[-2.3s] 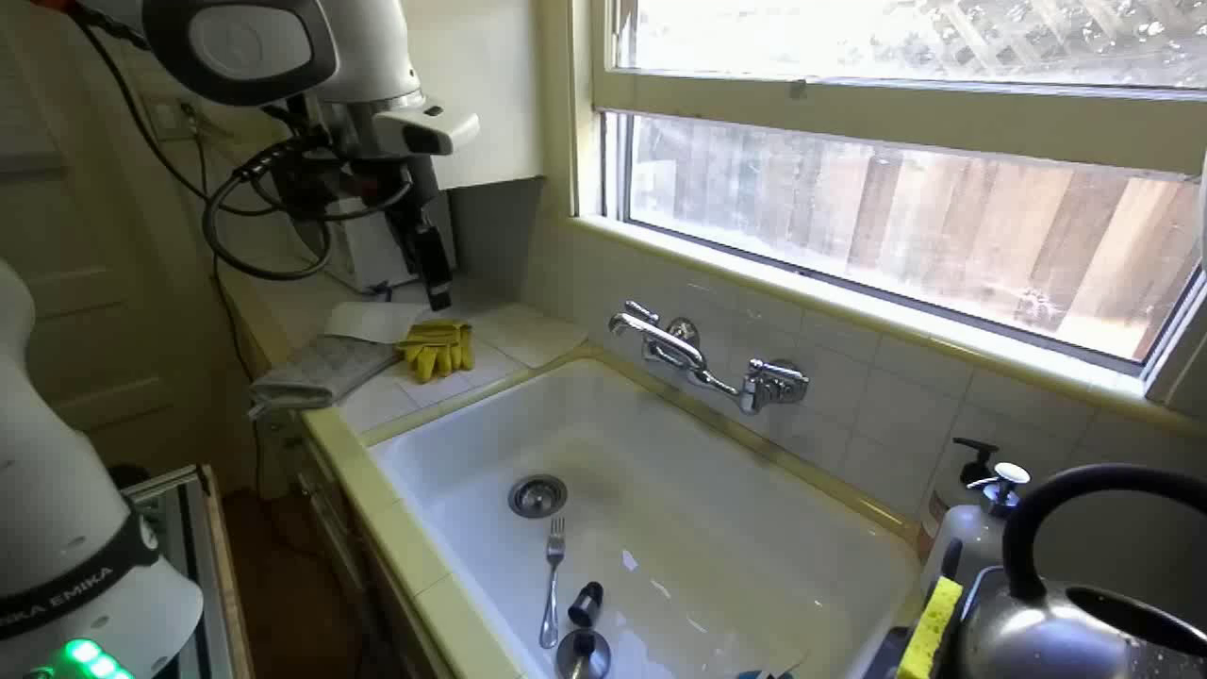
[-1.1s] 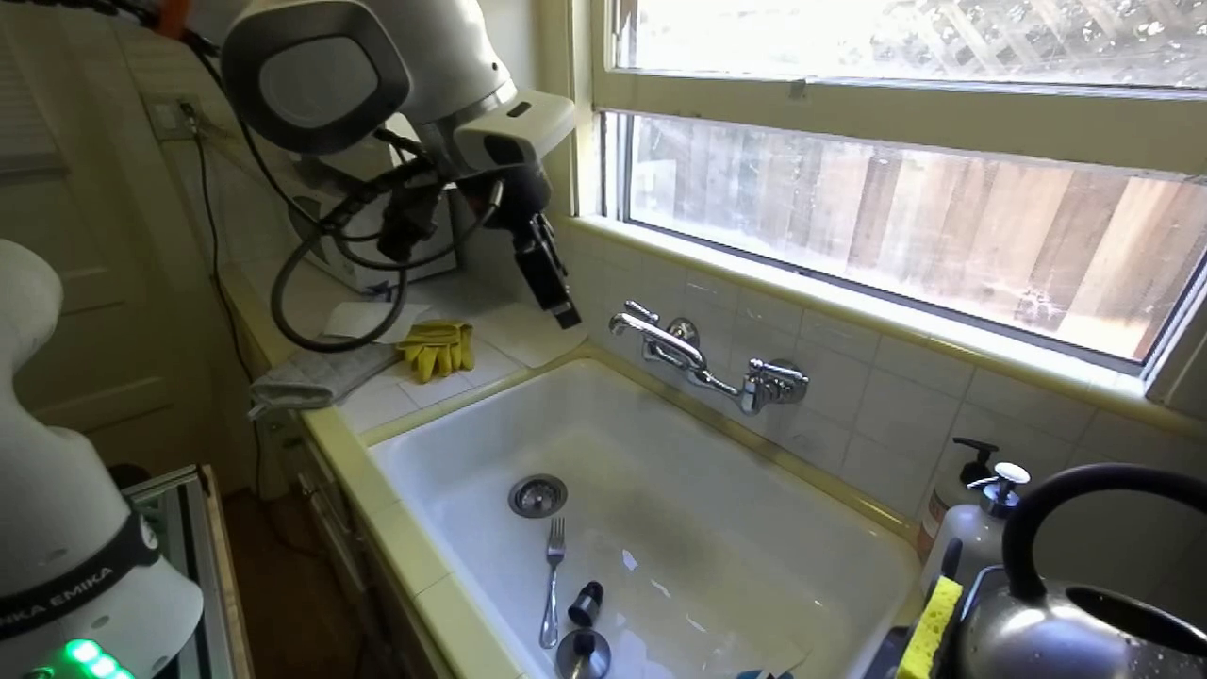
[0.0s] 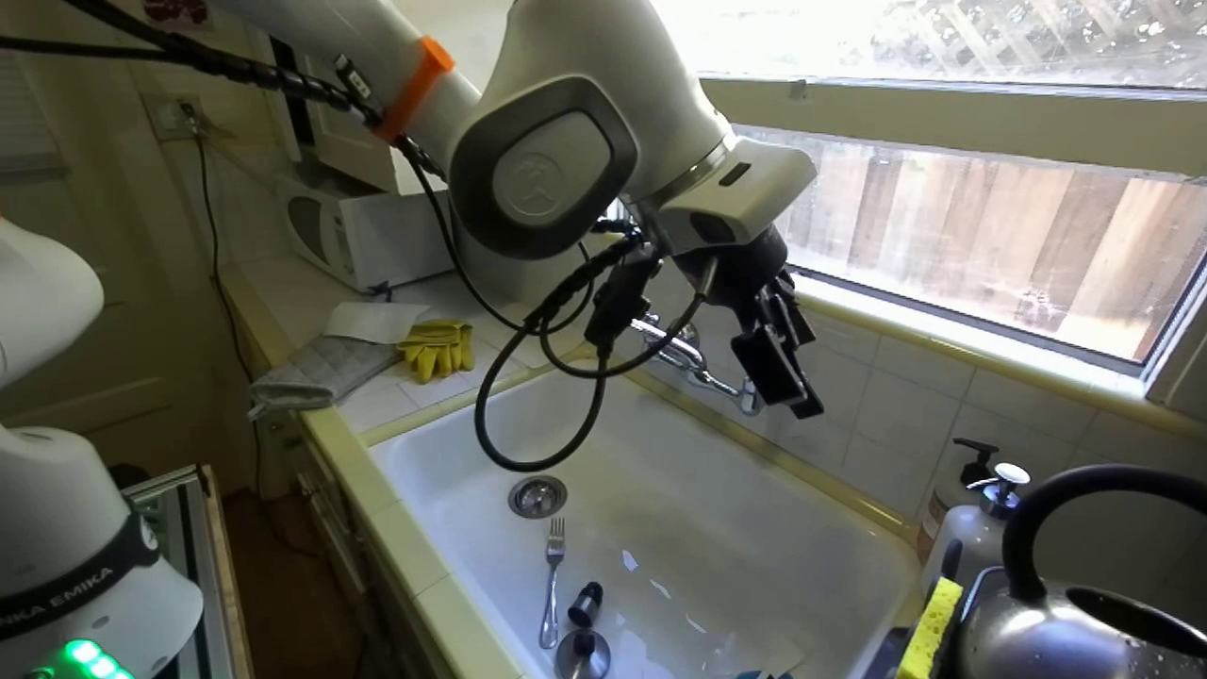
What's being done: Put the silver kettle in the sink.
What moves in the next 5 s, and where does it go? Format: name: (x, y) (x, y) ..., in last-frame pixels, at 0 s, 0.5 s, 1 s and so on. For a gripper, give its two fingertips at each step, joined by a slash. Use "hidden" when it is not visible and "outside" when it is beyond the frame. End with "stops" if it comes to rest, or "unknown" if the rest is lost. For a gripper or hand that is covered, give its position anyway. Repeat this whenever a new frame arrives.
gripper: (813, 411)/(805, 346) (819, 407)/(811, 342) (974, 435)/(954, 359) (1000, 467)/(973, 396) (1039, 481)/(998, 411) (1114, 500)/(1054, 429) (1137, 527)/(1082, 467) (1134, 514)/(1116, 496) (1131, 513)/(1123, 505) (1141, 513)/(1120, 494) (1166, 504)/(1120, 463)

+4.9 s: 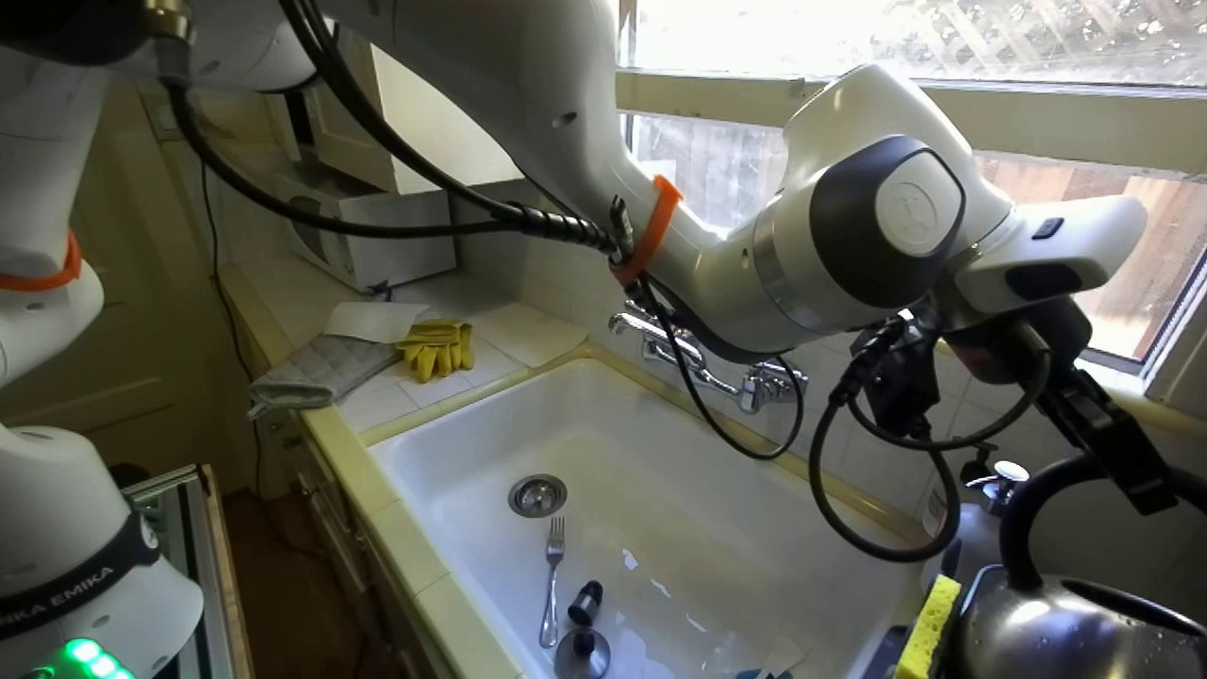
silver kettle with black handle: (1105, 626) (1109, 626) (1105, 626) (1106, 626) (1108, 626) (1109, 626) (1111, 626) (1112, 626) (1114, 622) (1116, 612) (1115, 593)
gripper: (1163, 507)/(1117, 466) (1153, 493)/(1134, 477) (1143, 493)/(1122, 477) (1138, 573)/(1078, 517) (1115, 577)/(1088, 549) (1105, 567)/(1098, 561) (1099, 550)/(1093, 543) (1097, 552)/(1091, 544) (1118, 547)/(1112, 539) (1125, 535)/(1120, 527) (1138, 514)/(1133, 505)

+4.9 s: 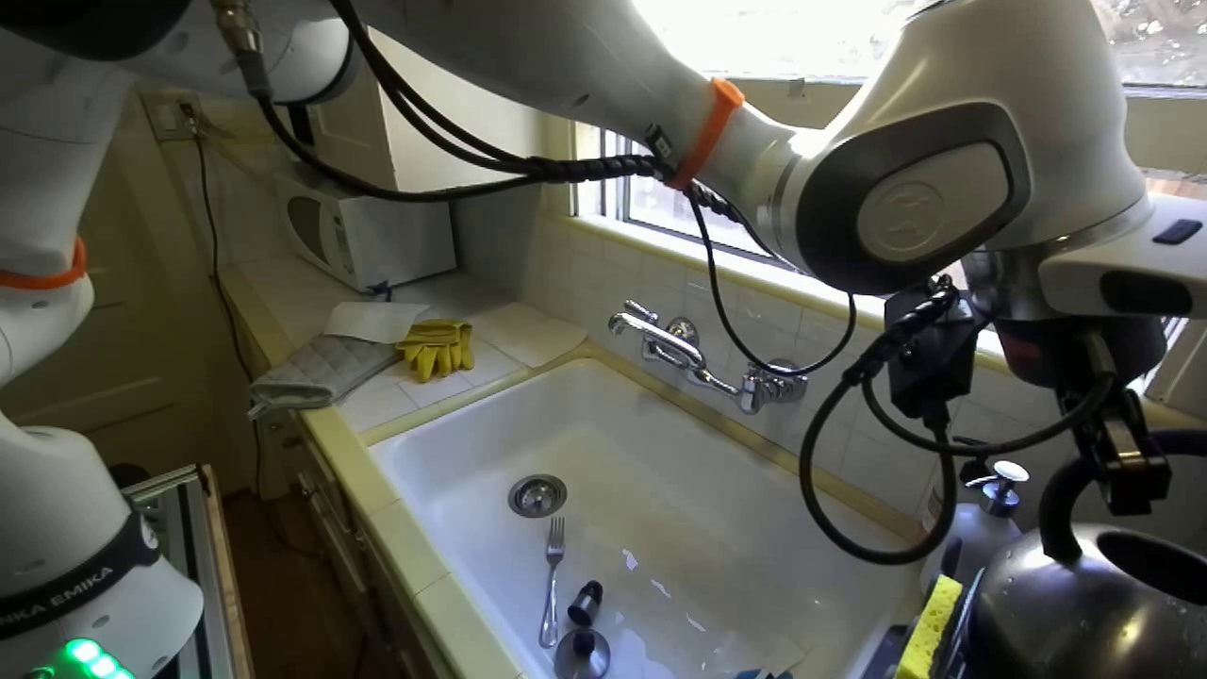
silver kettle with black handle: (1116, 596) (1107, 571) (1101, 558) (1092, 550) (1088, 547) (1087, 545) (1082, 536) (1060, 514) (1008, 479) (987, 461) (977, 450)
soap bottle with pink label and black pump: (956, 509) (956, 509) (956, 509) (956, 509) (940, 511) (833, 551) (665, 616) (649, 611) stops
round metal lid: (583, 656) (583, 656) (583, 656) (583, 656) (583, 656) (581, 656) (570, 654) (554, 649) stops
gripper: (1137, 518)/(1132, 509) (1148, 485)/(1143, 477) (1129, 477)/(1125, 469) (1094, 458)/(1091, 451) (1102, 459)/(1101, 451) (1103, 463)/(1103, 455) (1101, 461)/(1101, 454) (1078, 430)/(1078, 423) (1048, 392)/(1049, 385) (1022, 381)/(1023, 375) (1023, 368)/(1023, 361)

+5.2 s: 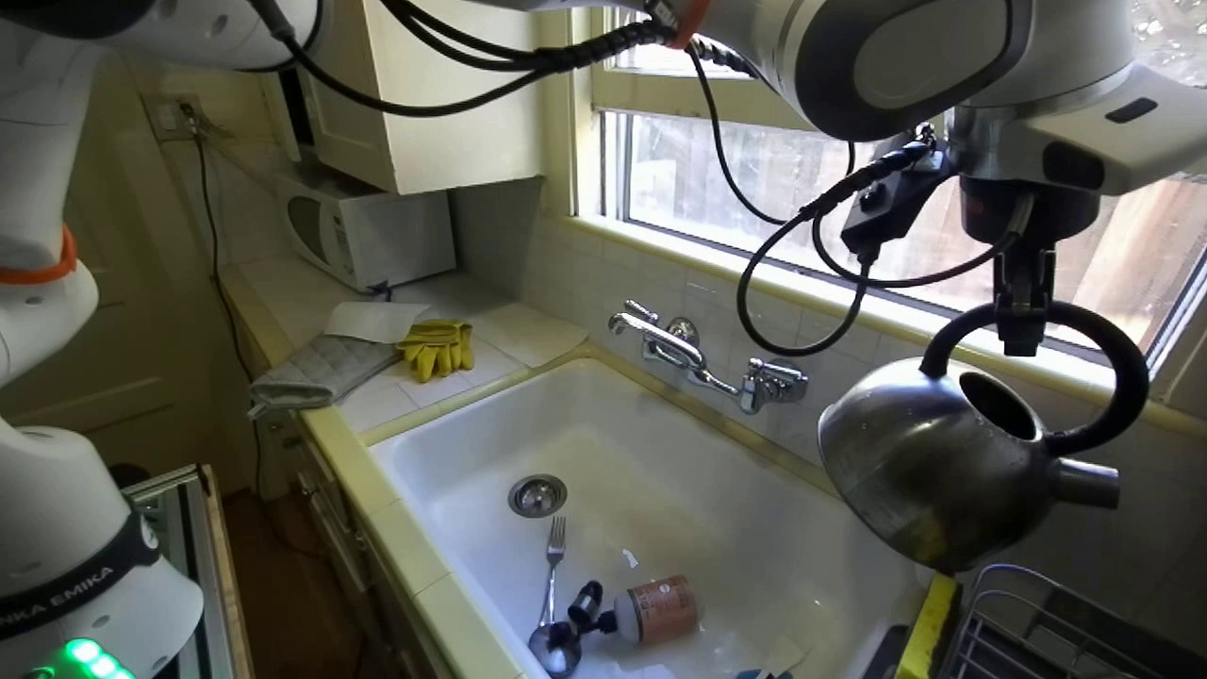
silver kettle with black handle: (973, 445) (924, 450) (874, 455) (831, 471) (799, 508) (768, 545) (750, 573) (750, 584) (751, 587) (758, 585) (774, 580)
gripper: (1024, 359)/(1025, 353) (987, 343)/(987, 336) (929, 346)/(928, 340) (854, 386)/(853, 381) (796, 421)/(795, 415) (782, 471)/(781, 466) (772, 506)/(771, 500) (771, 515)/(771, 510) (772, 515)/(773, 510) (782, 523)/(783, 519) (802, 518)/(804, 514)

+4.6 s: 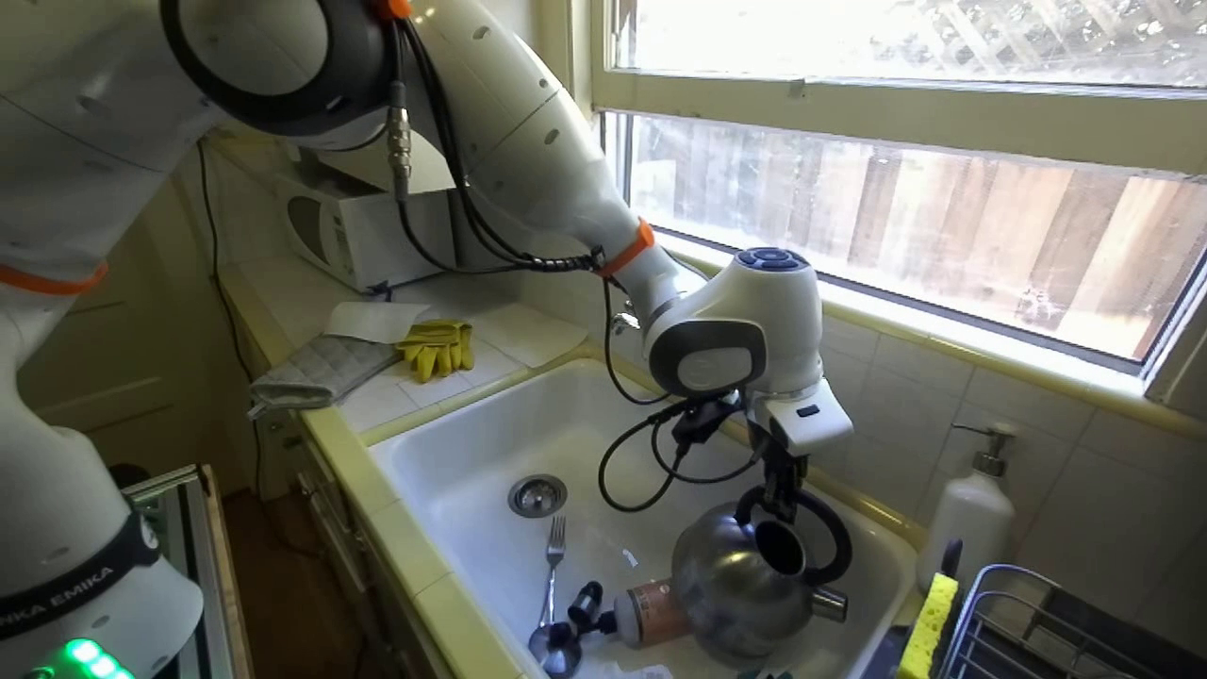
gripper: (786, 522)/(788, 518) (806, 520)/(808, 515) (811, 523)/(814, 519) (804, 518)/(806, 514) (798, 520)/(800, 516) (810, 525)/(813, 521) (807, 522)/(810, 518) (799, 518)/(803, 515) (784, 532)/(788, 528) stops

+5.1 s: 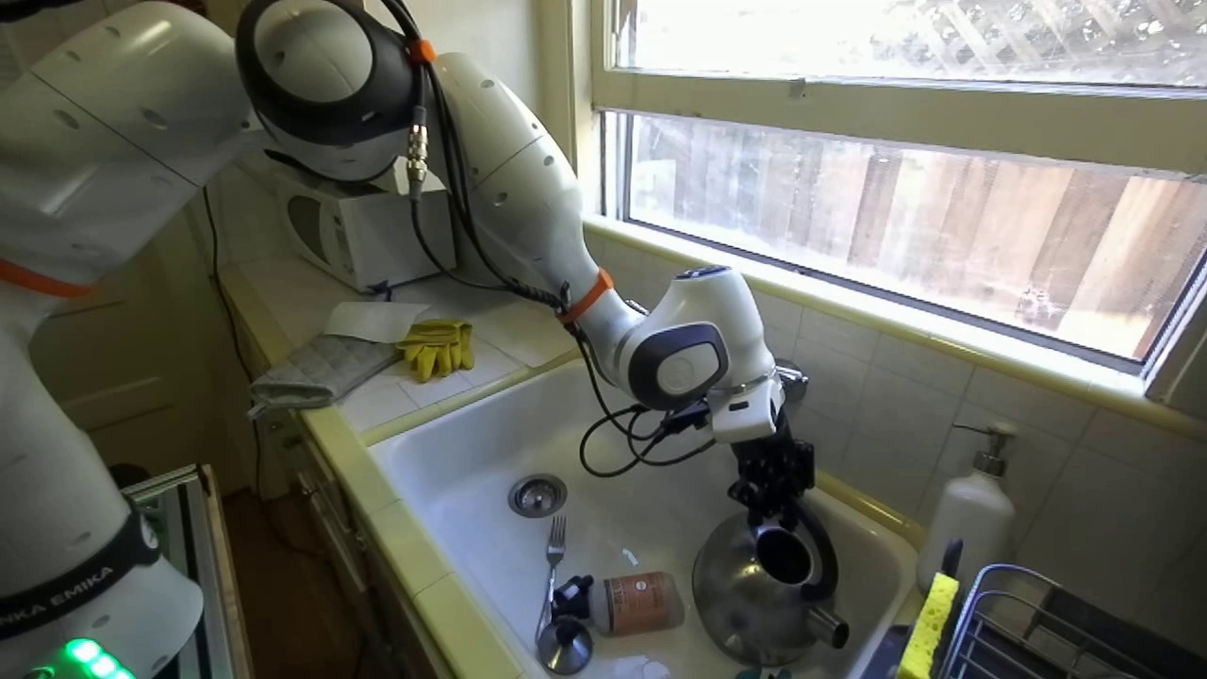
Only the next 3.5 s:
gripper: (789, 529)/(793, 526) (781, 525)/(785, 521) (773, 526)/(776, 521) (770, 530)/(784, 509) (771, 526)/(794, 481) (786, 525)/(785, 478) (785, 507)/(755, 457) (773, 481)/(728, 432)

